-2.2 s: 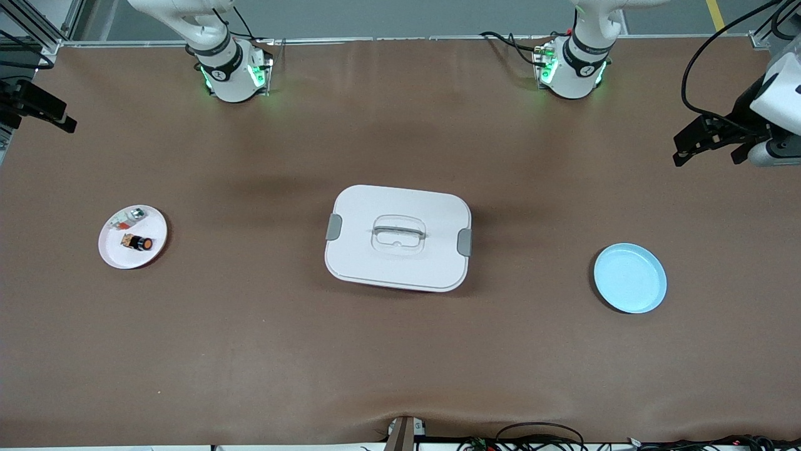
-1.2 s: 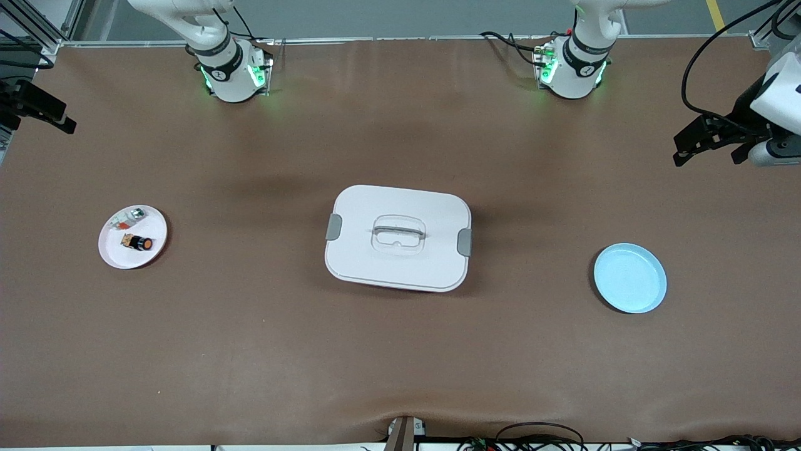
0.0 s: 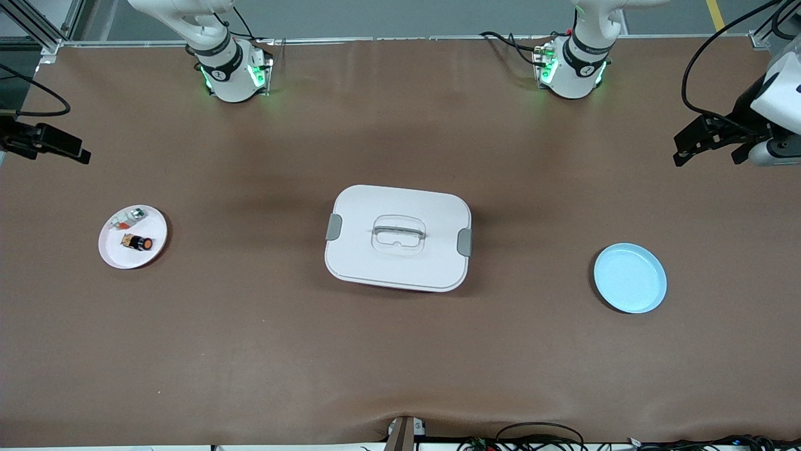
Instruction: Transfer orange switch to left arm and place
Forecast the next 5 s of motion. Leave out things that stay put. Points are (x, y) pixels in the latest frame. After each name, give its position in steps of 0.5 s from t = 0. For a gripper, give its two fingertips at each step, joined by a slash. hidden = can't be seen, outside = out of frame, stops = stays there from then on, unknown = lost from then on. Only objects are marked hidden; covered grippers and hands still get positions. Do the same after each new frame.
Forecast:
robot's right gripper: (38, 154)/(87, 158) (38, 154)/(87, 158) (45, 157)/(92, 162) (47, 157)/(94, 162) (46, 158)/(94, 163) (46, 159)/(93, 164) (49, 161)/(96, 166) (46, 164)/(93, 171) stops

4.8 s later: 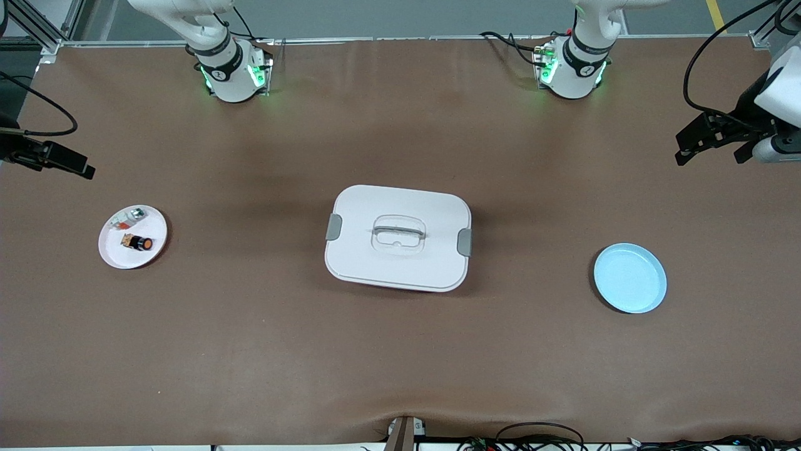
robot's right gripper: (44, 166)/(91, 174) (43, 164)/(90, 171) (39, 164)/(85, 172) (37, 179)/(77, 191) (28, 179)/(67, 192) (30, 189)/(65, 204) (45, 196)/(78, 210) (90, 205)/(117, 218) (106, 211)/(132, 223) (118, 227)/(145, 237) (120, 230)/(149, 238)

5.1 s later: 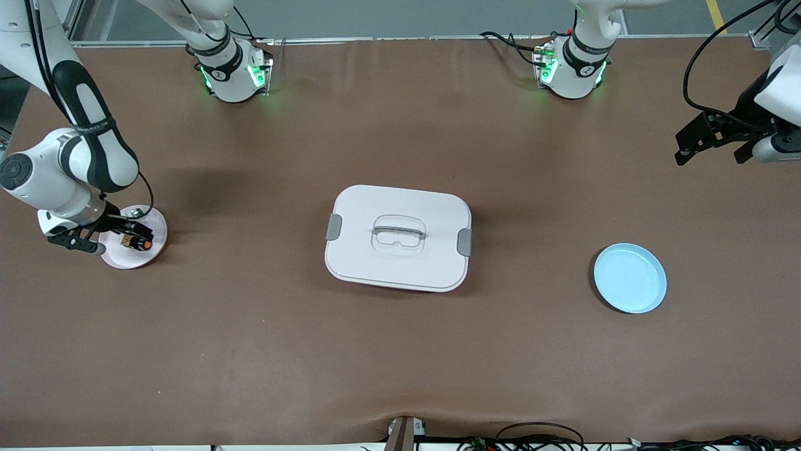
orange and black switch: (138, 243) (138, 243) (136, 242) (133, 241) (128, 237) (161, 237) (233, 228) (303, 217) (347, 213) (383, 209) (406, 204)
robot's left gripper: (680, 161)/(734, 160) (683, 162)/(737, 160) (685, 162)/(739, 160) (684, 162)/(739, 160) (685, 161)/(739, 159) (672, 157)/(722, 158) (628, 132)/(666, 145) (581, 135)/(606, 154) (508, 158)/(530, 177) (446, 189)/(471, 206) (420, 204)/(446, 222)
robot's right gripper: (119, 231)/(148, 238) (115, 234)/(145, 240) (115, 237)/(144, 243) (116, 238)/(137, 243) (112, 233)/(133, 239) (148, 227)/(167, 240) (221, 214)/(237, 234) (295, 199)/(307, 223) (346, 203)/(354, 230) (378, 195)/(380, 226) (402, 184)/(401, 217)

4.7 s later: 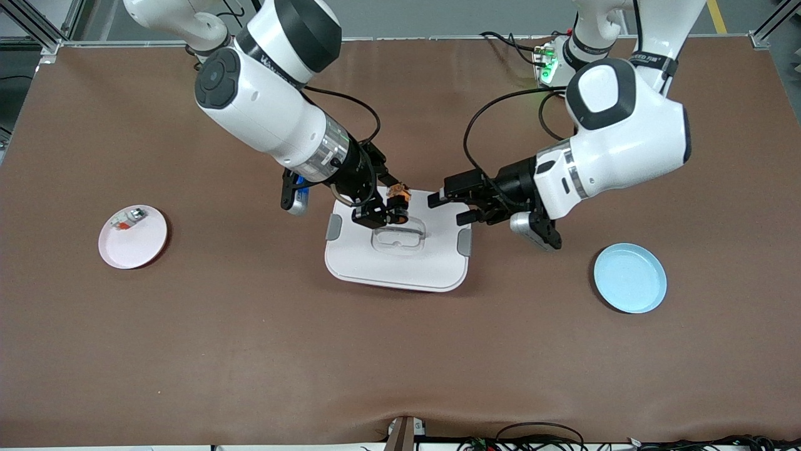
orange and black switch: (398, 204) (413, 203) (423, 210) (423, 213) (422, 216) (422, 219) (429, 219) (449, 215) (504, 208) (557, 211) (607, 214)
robot's left gripper: (430, 201)/(456, 218) (407, 200)/(435, 218) (409, 204)/(437, 224) (412, 208)/(438, 226) (412, 213)/(423, 221) (412, 213)/(422, 220) (415, 215)/(425, 222) (437, 209)/(448, 217) (499, 197)/(511, 204) (551, 208)/(564, 214) (600, 207)/(614, 212)
robot's right gripper: (394, 187)/(395, 219) (412, 183)/(411, 216) (422, 188)/(422, 222) (419, 196)/(417, 230) (419, 200)/(417, 234) (419, 201)/(417, 235) (396, 204)/(392, 250) (328, 205)/(342, 247) (259, 205)/(286, 239) (218, 201)/(255, 226) (145, 198)/(188, 211)

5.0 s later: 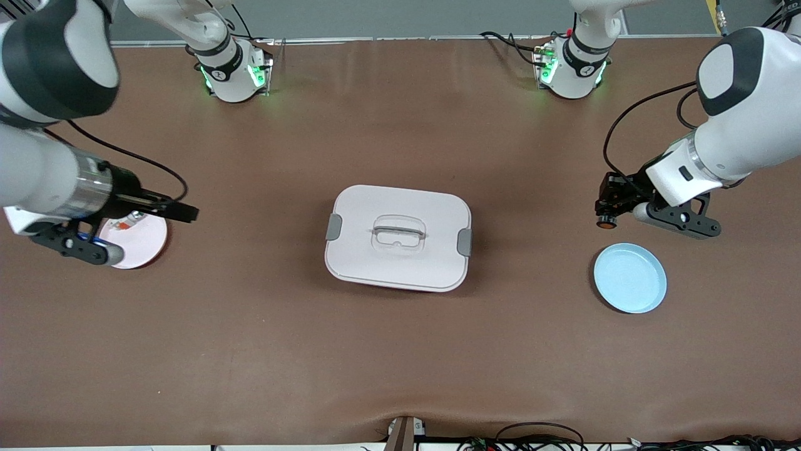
orange and black switch: (606, 214) (622, 213) (637, 214) (649, 217) (657, 226) (656, 235) (648, 242) (642, 250) (637, 258) (632, 264) (629, 267)
robot's left gripper: (598, 207)/(612, 212) (607, 209)/(622, 211) (633, 220)/(646, 214) (643, 228)/(649, 215) (665, 234)/(668, 220) (656, 246)/(658, 233) (650, 250)/(651, 239) (639, 256)/(641, 244) (631, 264)/(632, 253) (627, 272)/(629, 261) (625, 274)/(626, 263)
robot's right gripper: (151, 199)/(193, 213) (104, 188)/(150, 197) (92, 185)/(138, 192) (87, 175)/(133, 181) (70, 160)/(118, 166) (63, 161)/(111, 167) (66, 161)/(114, 167) (64, 163)/(112, 169) (67, 158)/(114, 164) (51, 155)/(97, 163) (50, 155)/(97, 163)

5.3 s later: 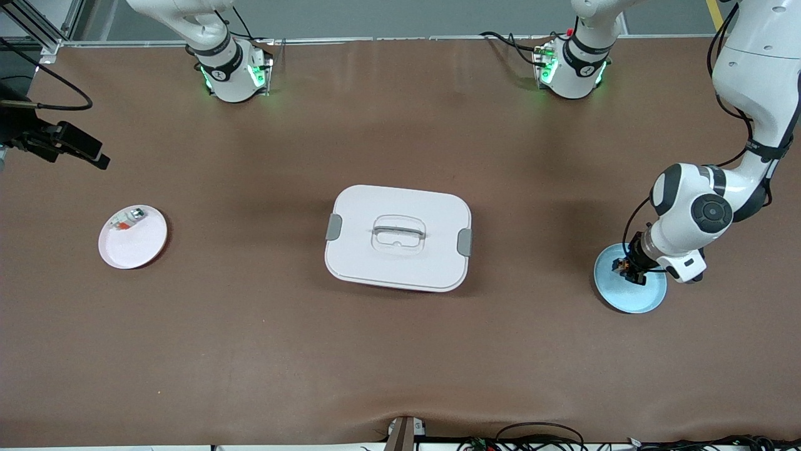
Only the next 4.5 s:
robot's left gripper: (624, 274)/(625, 263) (626, 276)/(627, 265) (628, 281)/(628, 263) (637, 293)/(637, 261) (650, 289)/(662, 261) (635, 272)/(666, 258) (633, 255)/(672, 253) (648, 225)/(694, 224) (681, 197)/(734, 194) (680, 197)/(734, 195)
robot's right gripper: (58, 158)/(105, 164) (57, 150)/(104, 155) (60, 157)/(107, 161) (61, 158)/(108, 162) (64, 158)/(111, 162) (68, 158)/(114, 161) (78, 157)/(125, 159) (89, 158)/(136, 158) stops

